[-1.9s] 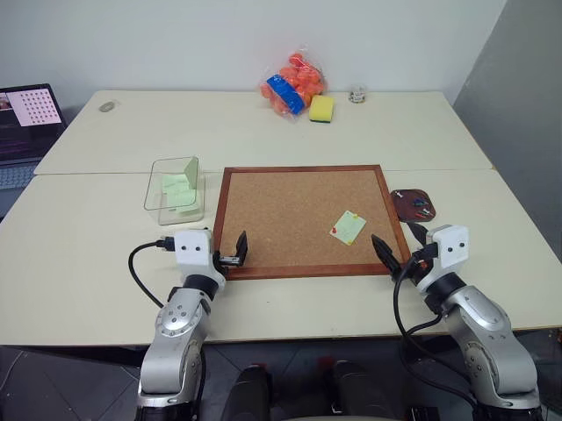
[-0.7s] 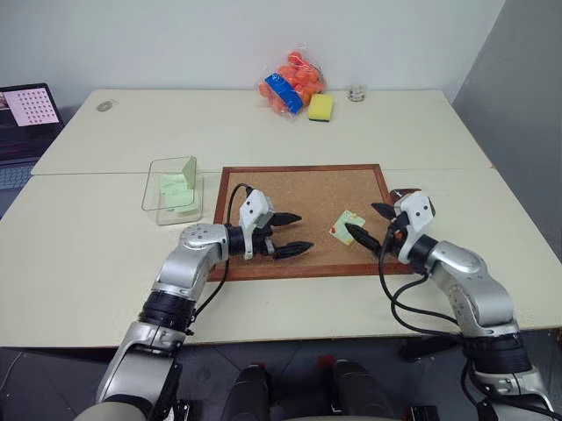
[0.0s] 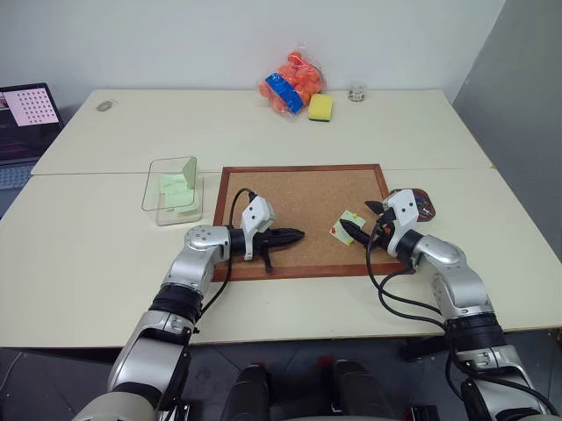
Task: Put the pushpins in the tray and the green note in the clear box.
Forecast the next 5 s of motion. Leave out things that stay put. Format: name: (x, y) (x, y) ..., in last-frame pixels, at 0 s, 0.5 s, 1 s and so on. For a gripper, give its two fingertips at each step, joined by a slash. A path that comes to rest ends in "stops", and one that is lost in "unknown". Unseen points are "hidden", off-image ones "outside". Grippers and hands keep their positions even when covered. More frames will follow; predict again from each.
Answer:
yellow pushpin: (355, 216) (355, 216) (355, 216) hidden hidden hidden hidden hidden (414, 203) stops
right gripper: (339, 219)/(364, 202) (335, 219)/(357, 204) (336, 216)/(350, 206) (346, 211)/(349, 208) (352, 197)/(354, 195) (395, 188)/(398, 185) (414, 189)/(418, 187) (394, 208)/(407, 198) (367, 231)/(389, 211) (329, 240)/(349, 219) (325, 242)/(343, 223)

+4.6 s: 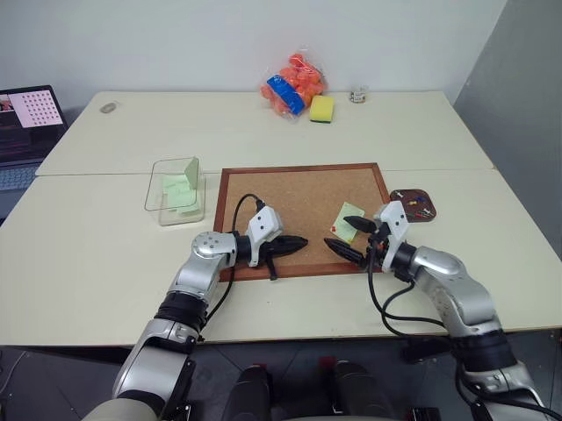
yellow pushpin: (350, 240) (350, 240) hidden hidden hidden hidden hidden hidden hidden (417, 210) (417, 210)
right gripper: (323, 239)/(342, 218) (325, 243)/(343, 225) (332, 238)/(340, 230) (337, 233)/(339, 230) (342, 206)/(344, 204) (378, 194)/(381, 191) (413, 191)/(416, 189) (408, 184)/(436, 178) (375, 193)/(406, 182) (326, 229)/(348, 211) (315, 233)/(334, 217)

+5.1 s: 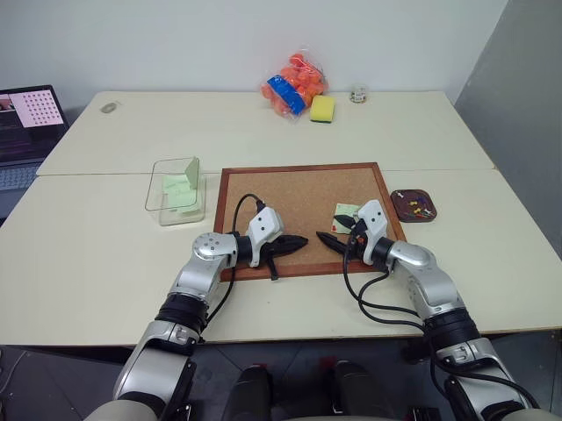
green note: (346, 219) (345, 218) (349, 218) (361, 204) (364, 194) (360, 194) (356, 195) (354, 193) (354, 190) (353, 195) (351, 209)
left gripper: (308, 239)/(308, 242) (306, 239)/(307, 242) (306, 239)/(306, 242) (310, 237)/(310, 239) (320, 218)/(329, 231) (324, 208)/(338, 219) (328, 200)/(342, 209) (334, 199)/(342, 205) (339, 203)/(341, 206) (340, 206)/(341, 208) (339, 213)/(340, 216)
right gripper: (315, 232)/(333, 217) (322, 223)/(324, 220) (324, 215)/(326, 212) (332, 196)/(334, 194) (336, 182)/(338, 179) (332, 181)/(334, 178) (326, 181)/(329, 179) (323, 182)/(326, 179) (323, 181)/(326, 179) (342, 177)/(344, 174) (383, 167)/(387, 164)

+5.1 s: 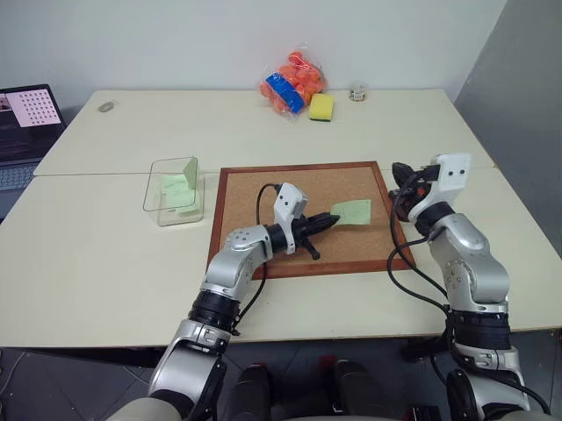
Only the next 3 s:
green note: (350, 212) (368, 223) (365, 230) (280, 194) (188, 160) (163, 175) (173, 186)
left gripper: (339, 215)/(340, 218) (353, 219)/(355, 222) (351, 225)/(352, 228) (268, 196)/(270, 198) (181, 169)/(185, 169) (159, 177)/(172, 176) (139, 175)/(180, 171)
right gripper: (392, 165)/(395, 162) (412, 189)/(415, 186) (401, 185)/(430, 183) (353, 191)/(382, 178) (305, 197)/(329, 174) stops

